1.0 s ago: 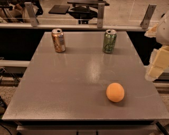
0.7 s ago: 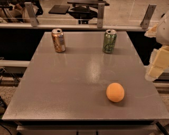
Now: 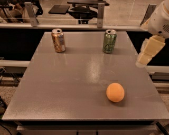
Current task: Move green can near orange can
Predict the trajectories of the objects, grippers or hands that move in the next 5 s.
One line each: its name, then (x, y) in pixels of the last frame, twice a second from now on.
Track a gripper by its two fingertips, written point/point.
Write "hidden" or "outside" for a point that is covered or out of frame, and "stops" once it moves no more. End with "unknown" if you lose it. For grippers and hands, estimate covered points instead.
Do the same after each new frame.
green can: (110, 42) (110, 42) (110, 42) (110, 42) (110, 42) (110, 41) (110, 41) (102, 36) (91, 32) (83, 35) (79, 37)
robot gripper: (139, 65)/(139, 58) (131, 55)/(132, 48) (123, 46)/(124, 40) (113, 43)/(114, 37) (107, 44)/(109, 37) (106, 44)/(107, 38) (107, 42)/(107, 37) (100, 38)/(101, 33) (89, 34)/(90, 29) (81, 37)/(82, 32) (76, 39)/(78, 34)

